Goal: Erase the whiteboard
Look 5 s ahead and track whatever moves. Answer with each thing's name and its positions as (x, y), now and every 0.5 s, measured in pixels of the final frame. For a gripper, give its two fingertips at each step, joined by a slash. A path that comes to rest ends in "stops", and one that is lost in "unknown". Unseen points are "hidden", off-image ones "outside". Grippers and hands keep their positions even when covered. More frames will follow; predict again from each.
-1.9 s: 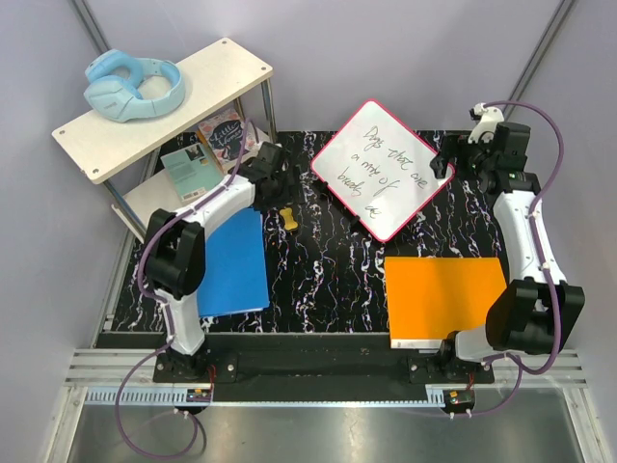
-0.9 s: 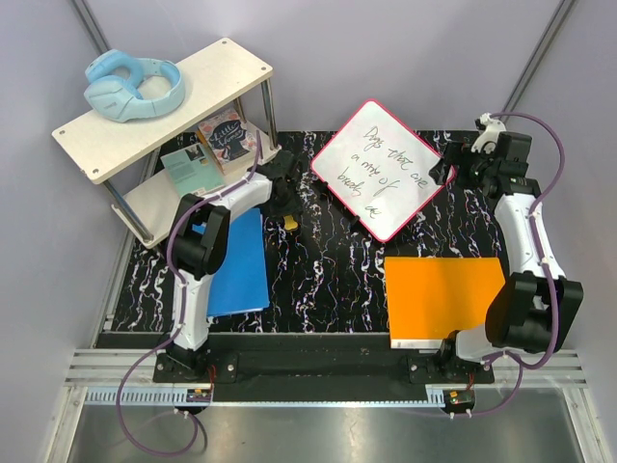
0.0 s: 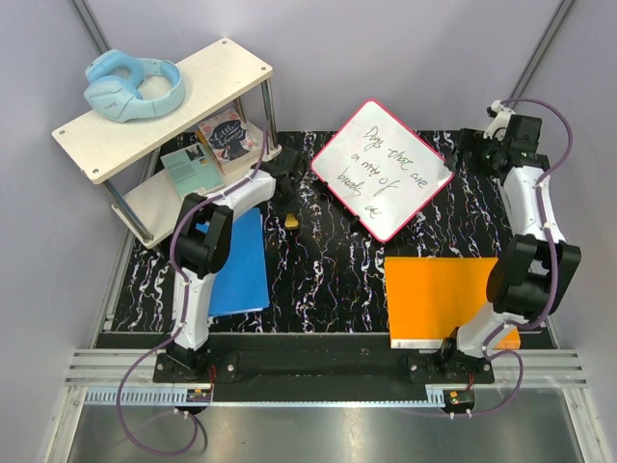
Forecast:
yellow bone-shaped eraser: (290, 218) (313, 176) (328, 173) (333, 167) (340, 159) (353, 159) (382, 176) (364, 183) (367, 166) (403, 159) (372, 138)
robot's left gripper: (290, 217)/(295, 216) (314, 171)/(319, 170) (327, 170)/(332, 169) (330, 163)/(336, 163) (338, 156)/(343, 156) (345, 151)/(350, 152) (396, 165)/(400, 167) (363, 181)/(367, 182) (362, 161)/(366, 162) (407, 155)/(412, 157) (377, 135)/(382, 136)
robot's right gripper: (445, 162)/(474, 167) (437, 155)/(455, 158) (432, 165)/(435, 166) (427, 162)/(427, 162) (424, 163)/(424, 163) (421, 162)/(421, 162) stops

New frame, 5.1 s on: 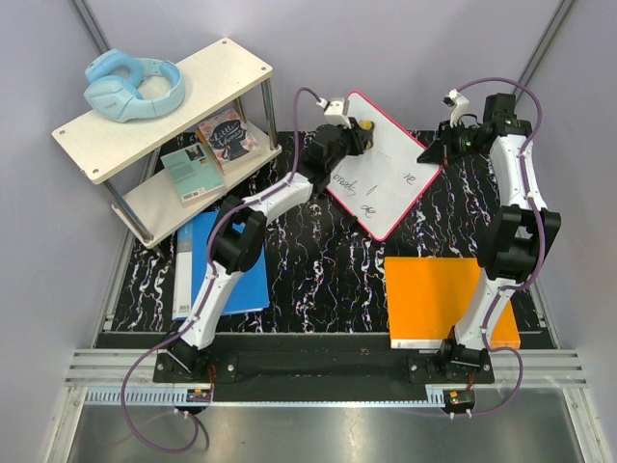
yellow bone-shaped eraser: (365, 134) (351, 129) (363, 116) (355, 119) (357, 125) (386, 151) (419, 192) (397, 197) (363, 160) (398, 171) (405, 189)
robot's left gripper: (364, 131)/(369, 131) (351, 128)/(355, 128) (362, 112)/(367, 112) (355, 112)/(360, 112) (354, 122)/(358, 122) (388, 147)/(391, 150) (426, 192)/(428, 198) (396, 196)/(400, 200) (358, 152)/(363, 154) (396, 168)/(400, 172) (405, 190)/(408, 194)

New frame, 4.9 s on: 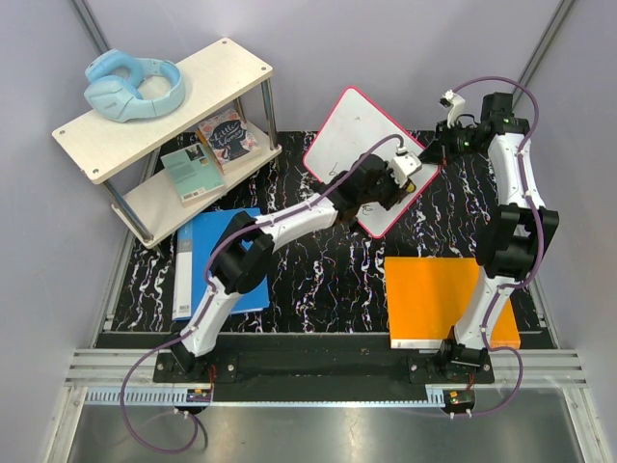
yellow bone-shaped eraser: (406, 190) (397, 181) (347, 131) (353, 118) (349, 131) (339, 168) (336, 175) (322, 162) (326, 172) (351, 184) (367, 189)
robot's left gripper: (404, 188)/(408, 193) (394, 176)/(398, 179) (343, 127)/(349, 127) (351, 115)/(356, 116) (348, 128)/(352, 129) (335, 175)/(339, 173) (332, 175)/(334, 171) (318, 161)/(320, 158) (323, 170)/(324, 167) (350, 185)/(351, 181) (369, 190)/(372, 186)

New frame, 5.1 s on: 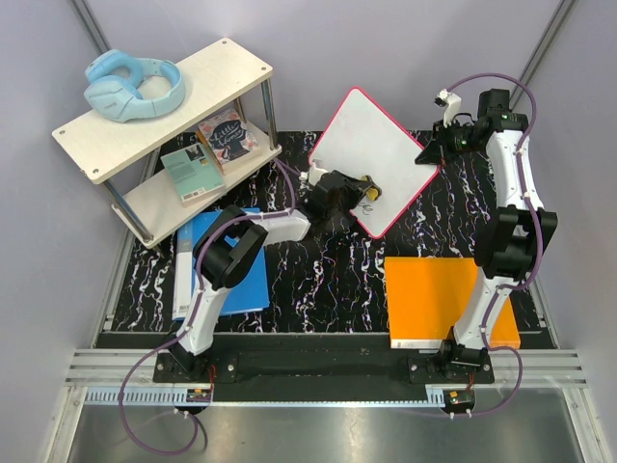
yellow bone-shaped eraser: (370, 189) (364, 170) (345, 192) (339, 183) (337, 170) (359, 179) (389, 203) (364, 214) (365, 207) (360, 190) (338, 157)
red-framed whiteboard: (372, 162) (372, 162) (371, 162) (371, 162) (372, 162) (373, 163) (368, 162) (366, 160) (366, 154) (365, 148) (363, 146)
robot's left gripper: (369, 189)/(371, 185) (361, 164)/(363, 160) (344, 193)/(345, 189) (342, 189)/(344, 184) (329, 165)/(331, 161) (363, 178)/(364, 174) (386, 205)/(387, 201) (360, 213)/(362, 209) (362, 204)/(364, 200) (361, 192)/(363, 189) (335, 154)/(336, 151)

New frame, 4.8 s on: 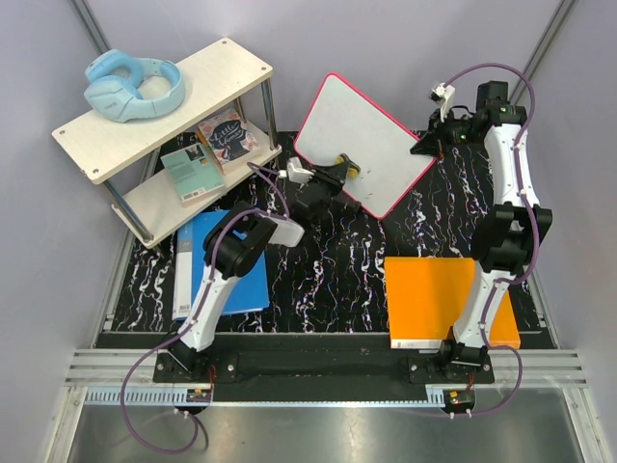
yellow bone-shaped eraser: (348, 167) (346, 169) (360, 189) (364, 190) (369, 182) (378, 158) (372, 143) (368, 182) (372, 195) (373, 200) (380, 204)
robot's left gripper: (344, 165)/(346, 162) (352, 143)/(354, 141) (359, 192)/(362, 189) (360, 188)/(363, 185) (367, 178)/(371, 177) (373, 162)/(377, 161) (370, 129)/(374, 128) (366, 179)/(370, 177) (366, 199)/(368, 196) (370, 199)/(372, 196) (374, 200)/(376, 197)

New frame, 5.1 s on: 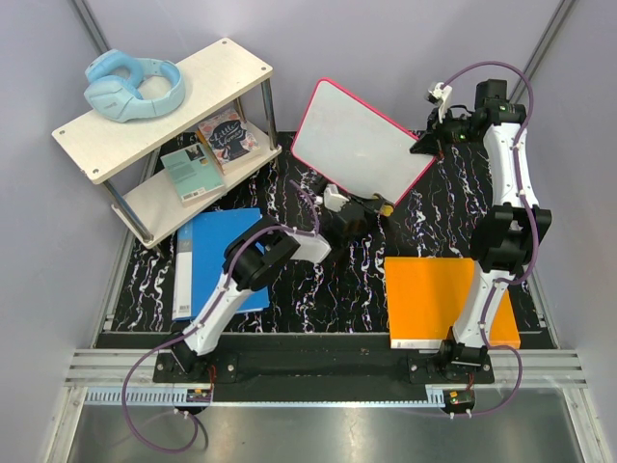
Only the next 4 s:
yellow bone-shaped eraser: (382, 205) (385, 205) (332, 165) (311, 179) (303, 174) (301, 177) hidden hidden (276, 211)
red-framed whiteboard: (362, 146) (362, 146) (362, 146) (356, 143) (345, 139) (346, 142) (351, 150) stops
robot's left gripper: (381, 204)/(383, 200) (383, 202)/(385, 199) (329, 153)/(333, 151) (305, 179)/(310, 177) (297, 176)/(302, 174) (291, 181)/(296, 179) (282, 189)/(290, 186) (271, 202)/(297, 196) (263, 196)/(293, 192)
robot's right gripper: (410, 152)/(410, 152) (409, 151)/(409, 151) (408, 150)/(409, 150) (394, 180)/(395, 179) (392, 178)/(392, 178) (396, 181)/(398, 178) (408, 211)/(413, 205) (415, 208)/(423, 201) (414, 209)/(428, 199)

